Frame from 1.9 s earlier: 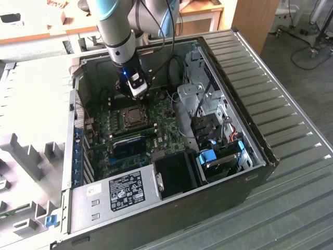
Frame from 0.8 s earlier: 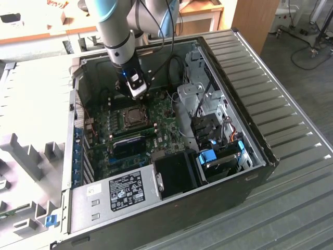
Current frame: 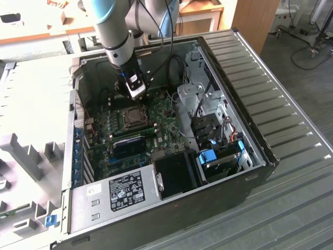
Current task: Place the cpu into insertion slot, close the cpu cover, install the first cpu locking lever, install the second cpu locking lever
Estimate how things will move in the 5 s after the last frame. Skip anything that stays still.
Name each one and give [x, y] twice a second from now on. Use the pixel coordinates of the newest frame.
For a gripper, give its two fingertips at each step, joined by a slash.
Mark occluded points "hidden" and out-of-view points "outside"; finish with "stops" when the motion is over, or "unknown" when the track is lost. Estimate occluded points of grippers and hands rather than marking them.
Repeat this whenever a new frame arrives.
black robot gripper: [140, 109]/[143, 108] [140, 109]/[143, 108] [140, 109]/[143, 108] [140, 107]/[142, 106] [139, 105]/[142, 104] [138, 104]/[141, 103] [137, 103]/[140, 102] [135, 104]/[137, 103] [133, 105]/[135, 104] stops

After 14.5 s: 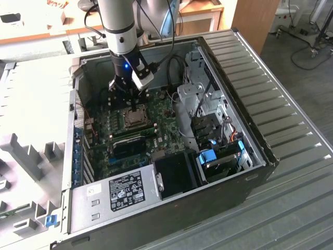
black robot gripper: [133, 111]/[135, 111] [132, 110]/[135, 109] [132, 108]/[135, 107] [132, 106]/[134, 106] [132, 105]/[134, 104] [132, 105]/[134, 104] [132, 105]/[134, 104] [132, 106]/[135, 105] [132, 107]/[135, 106] stops

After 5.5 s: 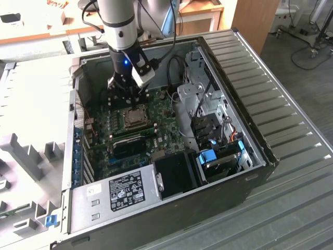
black robot gripper: [133, 110]/[135, 109] [133, 110]/[135, 110] [133, 111]/[136, 111] [133, 112]/[136, 111] [133, 112]/[136, 112] [134, 113]/[136, 112] [134, 114]/[136, 113] [134, 115]/[136, 114] [134, 116]/[137, 116] stops

